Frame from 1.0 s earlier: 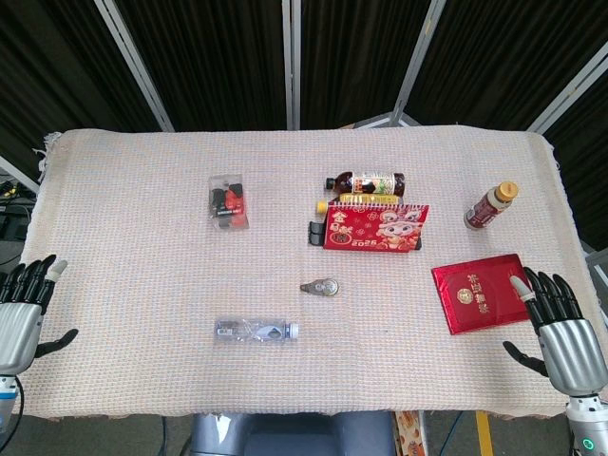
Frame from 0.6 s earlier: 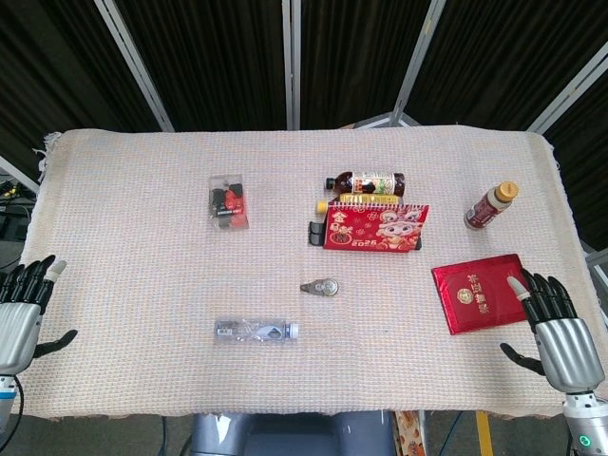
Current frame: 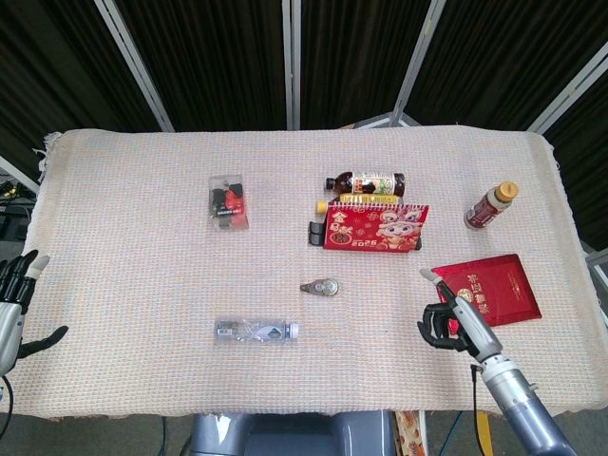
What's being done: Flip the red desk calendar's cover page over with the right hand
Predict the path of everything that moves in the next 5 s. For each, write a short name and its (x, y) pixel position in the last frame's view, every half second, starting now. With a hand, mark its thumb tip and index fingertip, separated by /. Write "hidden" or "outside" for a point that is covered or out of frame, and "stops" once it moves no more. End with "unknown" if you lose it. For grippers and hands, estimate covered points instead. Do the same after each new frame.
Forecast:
red desk calendar: (374, 227) (374, 227) (374, 227) (374, 227) (374, 227) (371, 226) (370, 226) (371, 219) (371, 219) (371, 200) (371, 197)
left robot hand: (66, 329)/(47, 257) (68, 327)/(49, 256) (71, 325)/(53, 256) (72, 325)/(55, 255) (75, 328)/(58, 256) (76, 328)/(59, 256) (77, 329)/(60, 256) (79, 331)/(64, 259) (84, 331)/(71, 259) (89, 329)/(80, 259) (90, 329)/(82, 258)
right robot hand: (419, 324)/(422, 271) (388, 298)/(390, 258) (391, 315)/(384, 257) (399, 306)/(395, 249) (404, 301)/(403, 247) (394, 296)/(393, 244) (381, 296)/(377, 240) (363, 261)/(370, 219) (385, 229)/(380, 192) (394, 235)/(393, 178) (398, 245)/(394, 184)

